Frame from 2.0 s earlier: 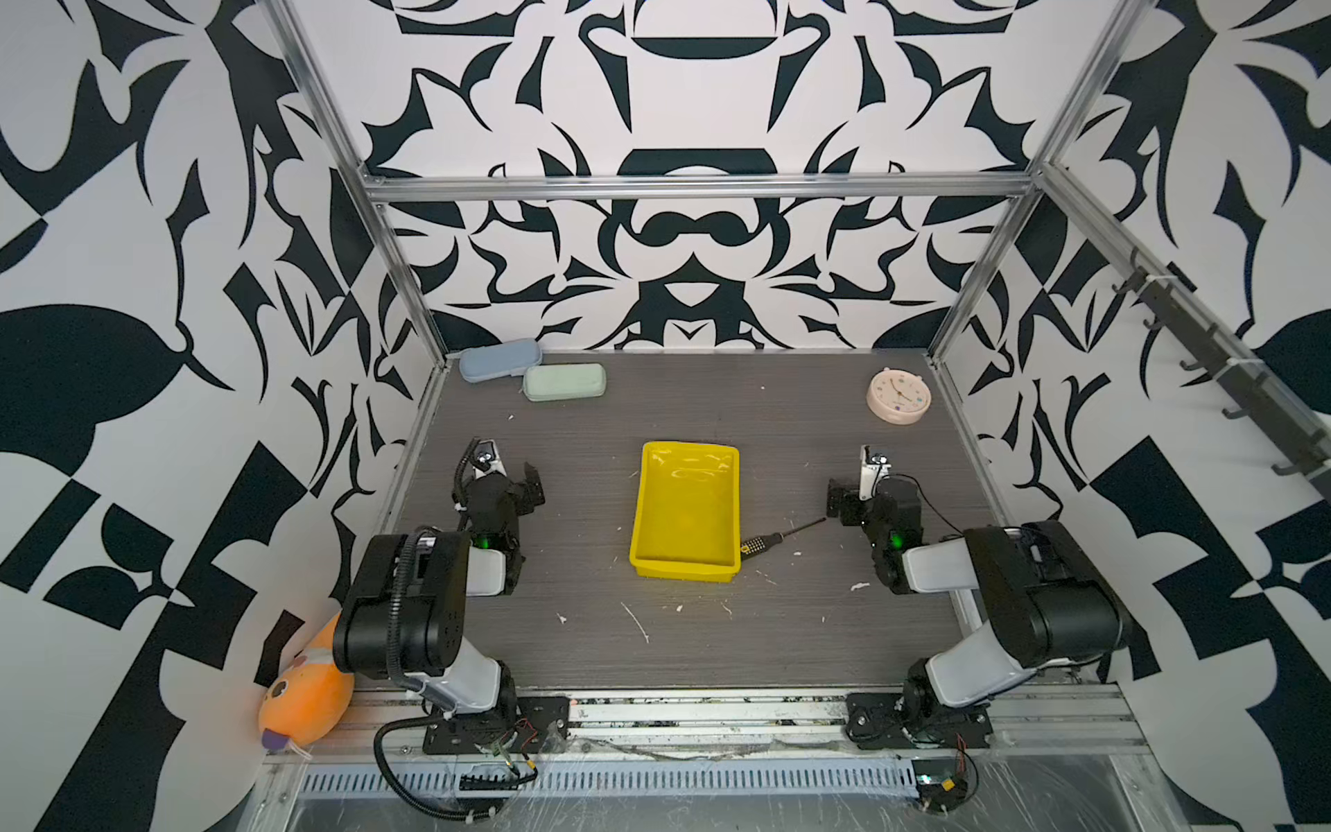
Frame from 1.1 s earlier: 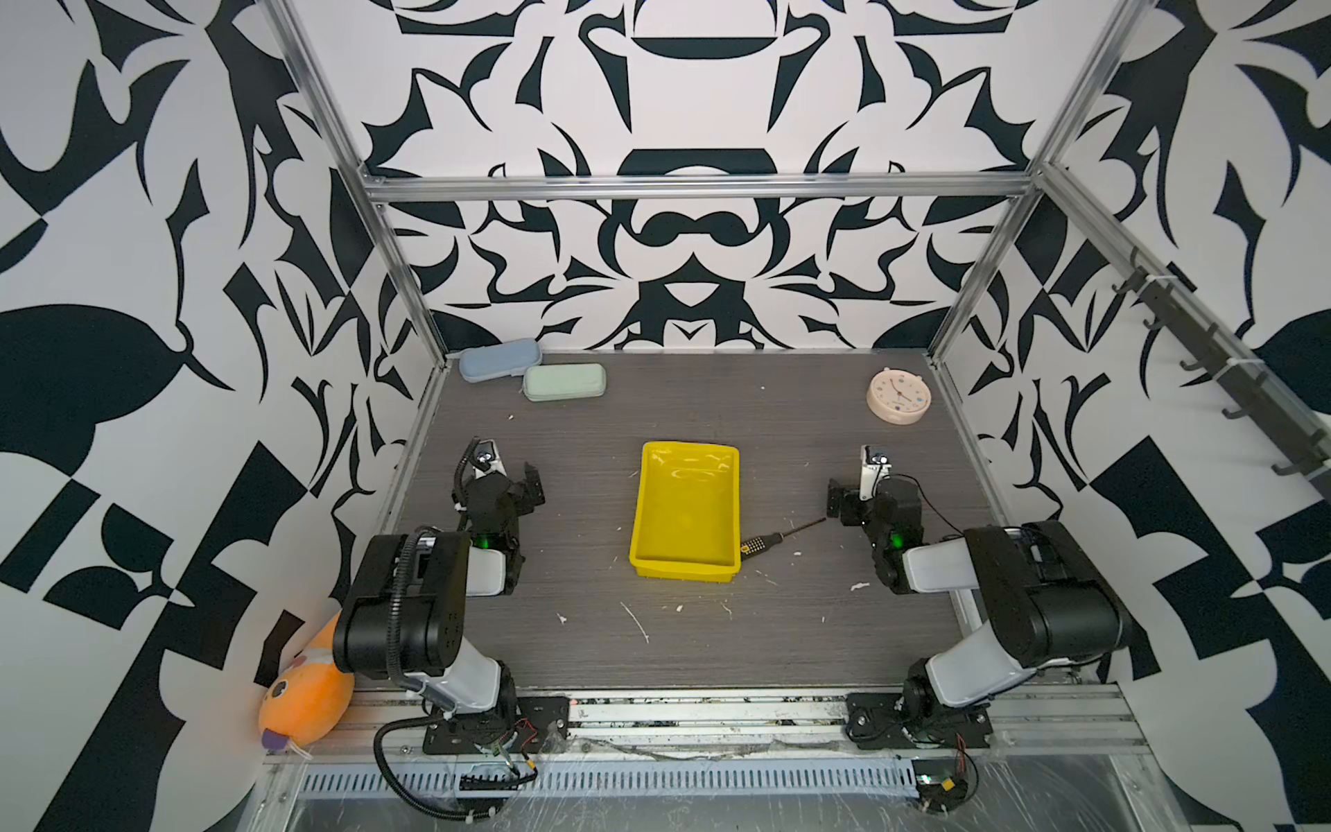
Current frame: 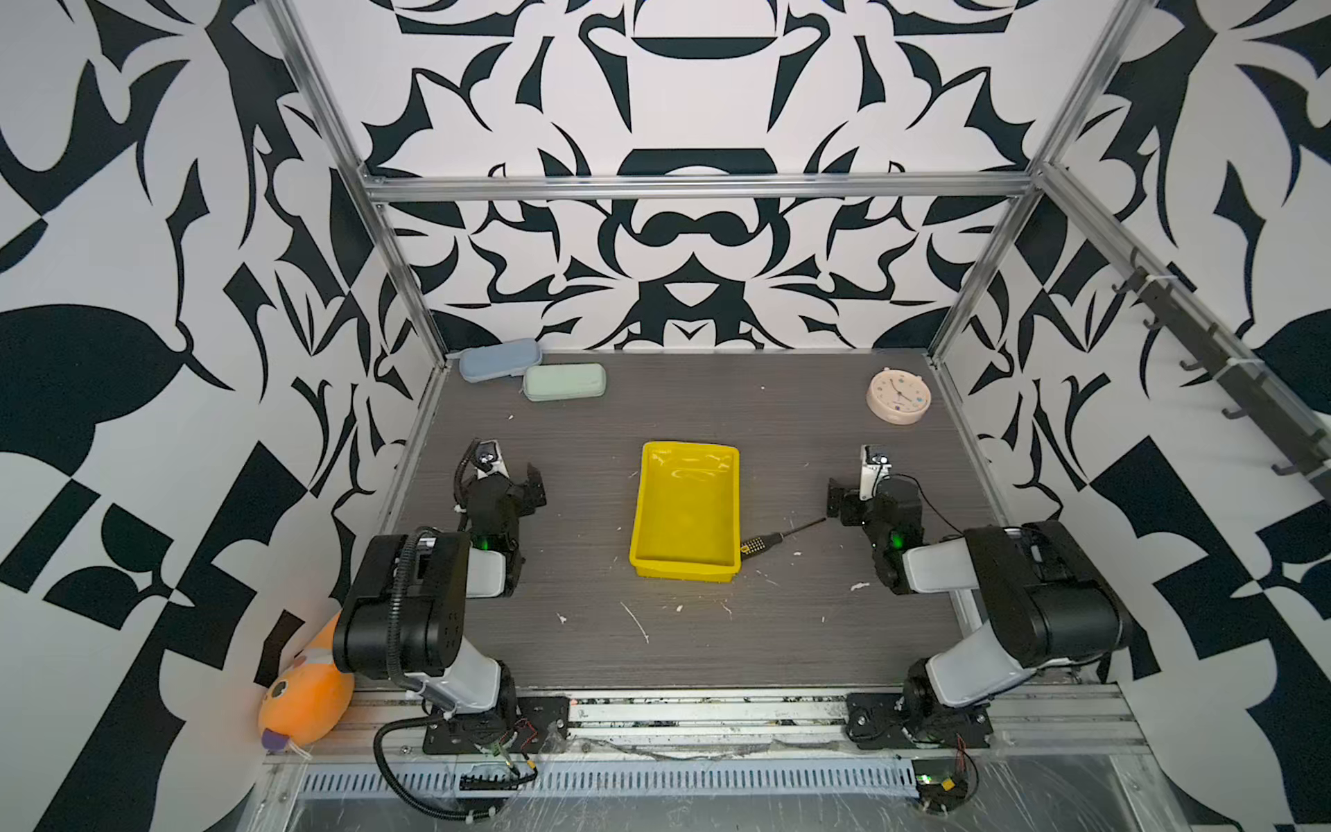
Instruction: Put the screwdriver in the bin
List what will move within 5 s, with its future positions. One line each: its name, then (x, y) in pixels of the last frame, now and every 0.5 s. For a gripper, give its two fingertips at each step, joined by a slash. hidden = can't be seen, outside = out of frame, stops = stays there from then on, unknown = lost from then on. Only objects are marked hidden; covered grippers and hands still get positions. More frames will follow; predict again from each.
black and yellow screwdriver: (776, 537) (776, 537) (776, 537) (776, 537) (776, 537) (776, 537) (776, 537) (776, 537) (775, 542) (786, 564) hidden
left gripper: (472, 468)/(530, 466) (460, 416)/(520, 414) (494, 461)/(545, 470) (504, 480)/(552, 492) (495, 490)/(546, 501) (495, 508)/(548, 515) stops
right gripper: (832, 483)/(894, 485) (840, 472)/(903, 476) (849, 472)/(911, 478) (885, 473)/(933, 501) (871, 518)/(910, 553) (818, 527)/(854, 569) (774, 529)/(802, 570) (761, 529)/(781, 567) (757, 541)/(768, 560) (769, 559)/(778, 570) (736, 512)/(745, 522)

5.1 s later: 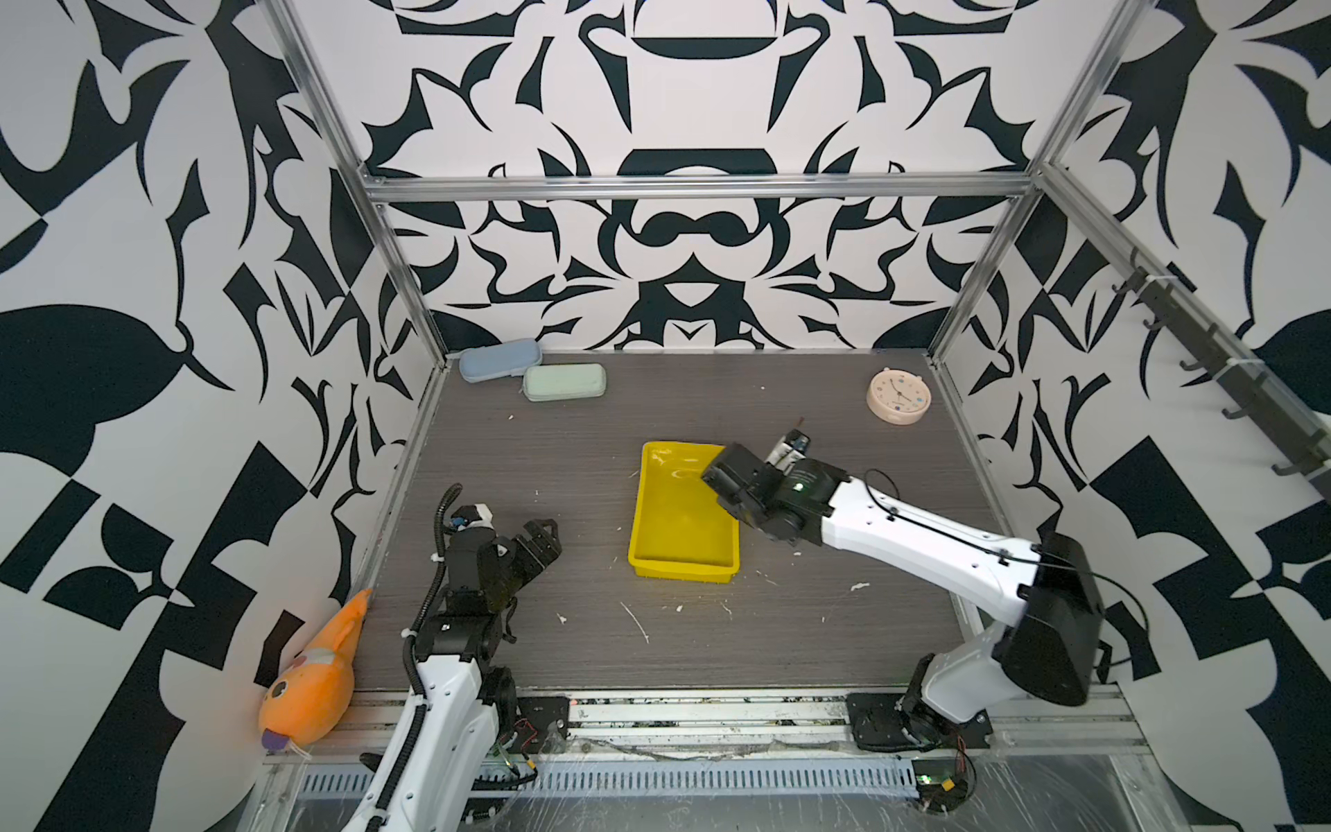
left gripper: (495, 514)/(551, 522) (495, 514)/(551, 521) (495, 513)/(551, 520) (495, 512)/(551, 518) (495, 512)/(551, 518) (495, 512)/(551, 519) (497, 513)/(552, 520) (501, 513)/(554, 523) (503, 512)/(555, 524) (490, 491)/(542, 499) (467, 465)/(523, 464)
right gripper: (732, 505)/(740, 516) (665, 514)/(677, 522) (659, 529)/(672, 537) (659, 535)/(672, 543) (657, 537)/(673, 547) (673, 501)/(717, 525) (769, 501)/(834, 501) (820, 496)/(890, 483) (834, 490)/(899, 484) (847, 484)/(910, 488) (838, 477)/(900, 481)

